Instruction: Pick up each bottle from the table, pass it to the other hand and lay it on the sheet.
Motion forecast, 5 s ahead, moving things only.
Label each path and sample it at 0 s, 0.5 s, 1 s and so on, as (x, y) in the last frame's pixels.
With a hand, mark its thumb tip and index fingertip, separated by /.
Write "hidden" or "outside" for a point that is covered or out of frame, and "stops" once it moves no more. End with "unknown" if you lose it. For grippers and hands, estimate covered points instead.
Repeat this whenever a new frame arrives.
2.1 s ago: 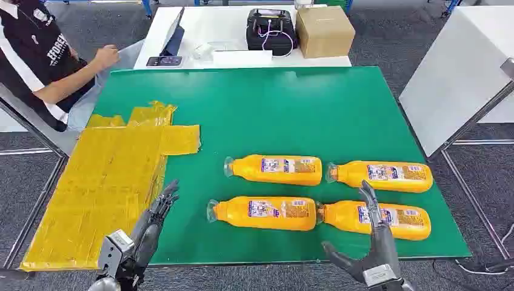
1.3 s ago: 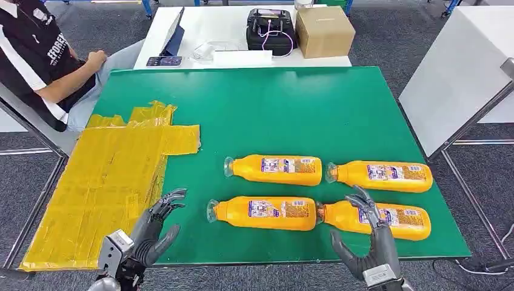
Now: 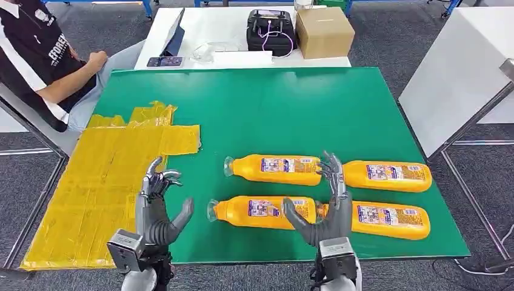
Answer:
left robot hand: (190, 199)/(179, 174) (196, 209)/(166, 161) (195, 207)/(167, 158) (200, 201)/(175, 154) (207, 199)/(185, 152) (210, 197)/(191, 151) (214, 196)/(195, 151) (215, 197)/(198, 152) (214, 197)/(198, 153) (212, 200)/(199, 155) (213, 200)/(204, 155)
right robot hand: (286, 200)/(319, 167) (290, 195)/(314, 149) (301, 184)/(321, 141) (302, 173)/(317, 132) (297, 173)/(303, 136) (293, 177)/(296, 142) (294, 179)/(299, 145) (296, 182)/(304, 151) (289, 182)/(297, 149) (281, 187)/(282, 151) (280, 190)/(279, 156)

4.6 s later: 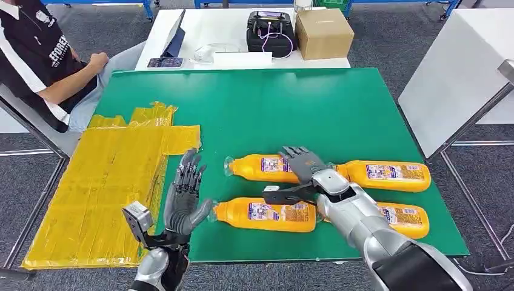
orange juice bottle: (275, 169) (273, 175) (273, 171) (274, 159) (271, 146) (267, 137) (260, 145) (212, 176) (203, 183) (202, 188) (201, 188)
left robot hand: (211, 200)/(199, 155) (214, 200)/(205, 155) (215, 200)/(207, 155) (216, 200)/(206, 157) (225, 207)/(213, 158) (232, 212)/(217, 159) (230, 212)/(214, 158) (232, 210)/(211, 156) (226, 207)/(208, 153) (225, 205)/(207, 155) (223, 202)/(210, 161)
right robot hand: (279, 188)/(279, 152) (281, 190)/(278, 157) (284, 185)/(282, 153) (288, 175)/(288, 143) (281, 170)/(291, 136) (273, 167)/(292, 131) (260, 172)/(283, 136) (229, 206)/(234, 164) (224, 211)/(226, 170) (221, 215)/(221, 174) (220, 216)/(220, 175)

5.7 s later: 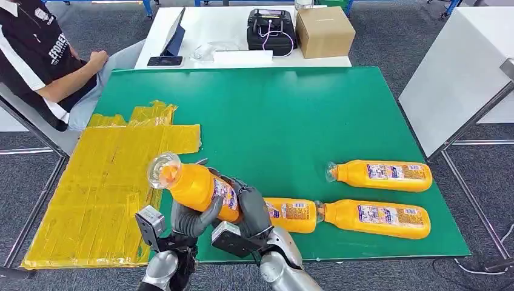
orange juice bottle: (199, 188) (194, 176) (193, 164) (193, 168) (177, 181) (158, 175) (150, 164) (142, 153) (138, 148) (136, 149) (133, 160)
left robot hand: (219, 198)/(214, 170) (213, 181)/(207, 154) (212, 168)/(205, 141) (213, 172)/(203, 144) (197, 183)/(183, 158) (179, 178)/(164, 153) (169, 173)/(162, 143) (159, 168)/(160, 133) (153, 166)/(159, 128) (150, 166)/(153, 127) (148, 174)/(151, 139)
right robot hand: (219, 217)/(219, 176) (220, 196)/(228, 148) (223, 176)/(236, 123) (221, 177)/(235, 121) (208, 205)/(221, 143) (199, 223)/(209, 154) (198, 237)/(204, 164) (196, 251)/(199, 174) (195, 260)/(197, 180) (192, 264)/(191, 185) (189, 267)/(186, 188)

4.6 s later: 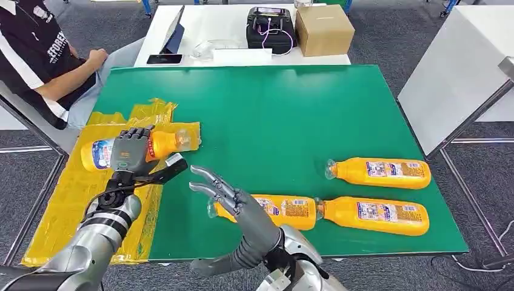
orange juice bottle: (136, 150) (133, 162) (137, 166) (137, 166) (137, 166) (137, 164) (137, 160) (139, 123) (147, 45) (165, 52) (164, 50)
left robot hand: (149, 166)/(152, 127) (148, 176)/(151, 141) (153, 177)/(154, 139) (162, 175)/(159, 139) (173, 172)/(164, 139) (178, 173)/(159, 140) (180, 175)/(146, 142) (172, 174)/(128, 145) (177, 182)/(131, 145) (188, 188)/(143, 144) (193, 190)/(150, 144)
right robot hand: (191, 264)/(190, 186) (189, 268)/(185, 188) (187, 266)/(183, 187) (189, 263)/(186, 187) (192, 261)/(191, 186) (201, 257)/(203, 185) (214, 253)/(221, 185) (250, 247)/(248, 195) (274, 247)/(271, 199) (289, 234)/(286, 188) (293, 226)/(291, 180)
person's right hand: (103, 49)/(108, 54) (103, 49)/(108, 54) (103, 50)/(108, 55) (102, 49)/(107, 54) (100, 49)/(105, 53) (100, 76)/(104, 83) (103, 121)/(104, 132) (132, 112)/(128, 132) (159, 64)/(171, 71) (163, 67)/(175, 76) (128, 52)/(137, 61)

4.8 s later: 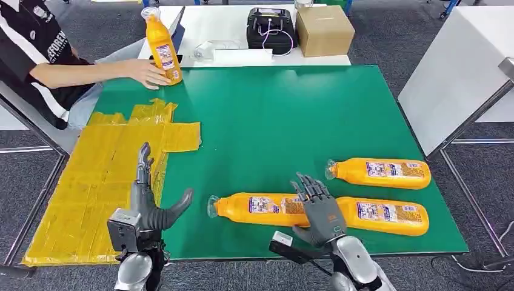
orange juice bottle: (264, 209) (263, 204) (258, 198) (253, 192) (250, 186) (246, 181) (260, 170) (286, 155) (250, 173) (224, 185) (214, 188)
left robot hand: (191, 190)/(148, 144) (195, 190)/(153, 143) (202, 185)/(162, 138) (207, 183)/(168, 136) (208, 184)/(169, 139) (210, 186)/(171, 141) (217, 192)/(182, 144) (229, 202)/(200, 147) (241, 209)/(213, 154) (240, 204)/(215, 145) (235, 203)/(224, 151)
right robot hand: (293, 228)/(291, 182) (294, 223)/(292, 178) (276, 216)/(273, 171) (264, 211)/(261, 167) (262, 207)/(258, 166) (260, 203)/(256, 164) (266, 194)/(272, 160) (276, 183)/(302, 153) (247, 207)/(266, 168) (227, 221)/(241, 181) (221, 224)/(232, 181)
person's right hand: (156, 62)/(167, 73) (87, 38)/(93, 43) (89, 47)/(96, 52) stops

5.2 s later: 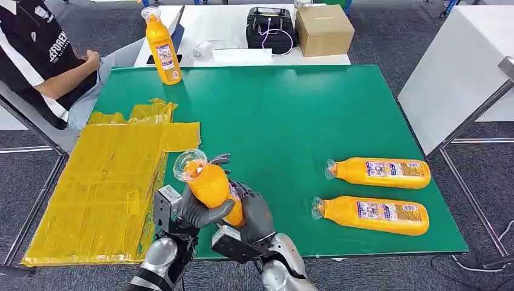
orange juice bottle: (212, 189) (209, 189) (206, 191) (191, 179) (176, 167) (161, 155) (157, 157) (151, 166) (154, 160) (166, 149) (164, 153)
left robot hand: (233, 203)/(229, 155) (230, 202)/(223, 168) (225, 201)/(220, 168) (206, 192)/(203, 155) (186, 184)/(186, 143) (167, 175)/(169, 130) (166, 175)/(167, 132) (167, 178)/(172, 145) (170, 177)/(177, 144) (173, 174)/(181, 141) (173, 174)/(181, 141)
right robot hand: (219, 224)/(229, 180) (216, 224)/(226, 181) (209, 228)/(224, 170) (213, 229)/(231, 169) (217, 231)/(238, 169) (222, 233)/(245, 168) (239, 234)/(259, 167) (259, 225)/(288, 159) (262, 225)/(288, 161) (259, 227)/(283, 163) (259, 227)/(283, 163)

